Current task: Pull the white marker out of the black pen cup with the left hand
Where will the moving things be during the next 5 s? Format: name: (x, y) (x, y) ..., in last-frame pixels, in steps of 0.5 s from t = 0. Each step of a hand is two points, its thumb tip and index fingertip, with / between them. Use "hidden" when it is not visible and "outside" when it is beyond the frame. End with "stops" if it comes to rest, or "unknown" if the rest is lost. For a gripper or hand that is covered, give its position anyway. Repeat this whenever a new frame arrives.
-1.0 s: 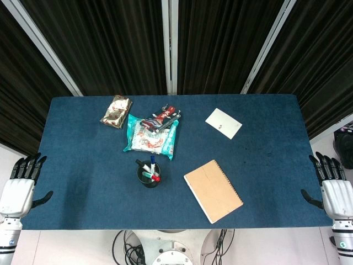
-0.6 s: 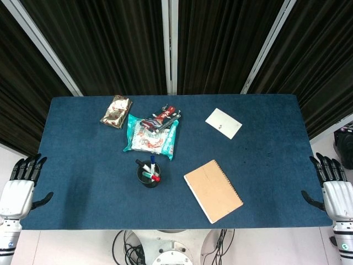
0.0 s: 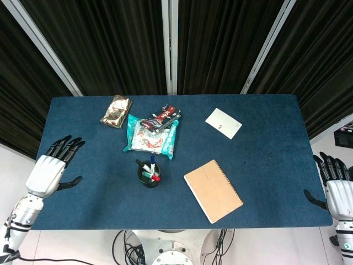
white marker with black cap: (145, 167) (145, 167) (145, 167) (145, 167) (145, 167) (145, 167) (145, 167) (144, 167) (144, 167) (135, 157) (109, 154)
left robot hand: (81, 177)/(84, 142) (121, 174)/(132, 146) (136, 171)/(145, 150) (135, 168)/(142, 156) (137, 166)/(143, 158) (137, 166)/(142, 160) (138, 166)/(142, 162) (138, 166)/(142, 163) (138, 165)/(141, 162) (125, 157)/(128, 152) (99, 154)/(101, 150)
right robot hand: (305, 190)/(314, 156) (308, 189)/(318, 155) (310, 188)/(322, 153) (313, 188)/(325, 154) (313, 189)/(325, 155) (314, 190)/(326, 155) (314, 191)/(325, 156) (314, 192)/(324, 157) (312, 192)/(323, 157) stops

